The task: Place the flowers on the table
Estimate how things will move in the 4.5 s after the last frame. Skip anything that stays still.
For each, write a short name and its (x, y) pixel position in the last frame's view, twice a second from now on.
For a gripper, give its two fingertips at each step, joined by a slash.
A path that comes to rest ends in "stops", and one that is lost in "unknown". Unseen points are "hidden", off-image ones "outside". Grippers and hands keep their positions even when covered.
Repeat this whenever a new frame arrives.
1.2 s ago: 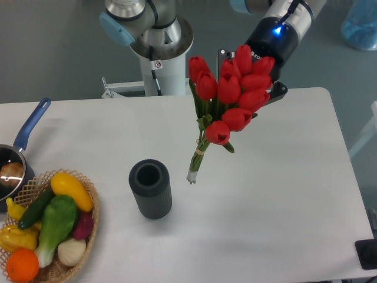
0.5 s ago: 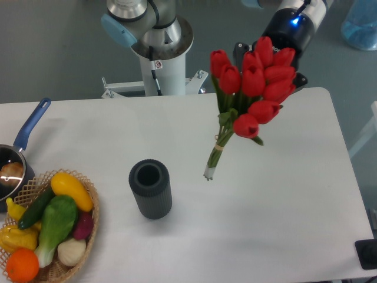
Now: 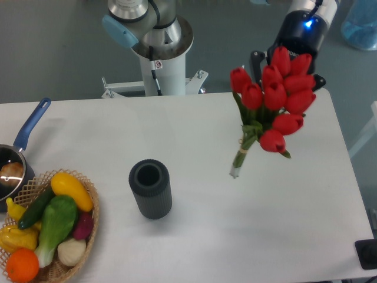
red tulip bouquet: (272, 106) (301, 129) (305, 154) (272, 194) (254, 205) (243, 211) (238, 213) stops
gripper: (272, 120)/(259, 114) (303, 134)/(291, 132) (315, 147)/(302, 147) (282, 182)/(271, 181) (265, 196)/(256, 193) (255, 201)/(246, 198) (246, 207)/(235, 204) (259, 206)/(228, 199) (266, 196)/(233, 190) (272, 177)/(241, 164)

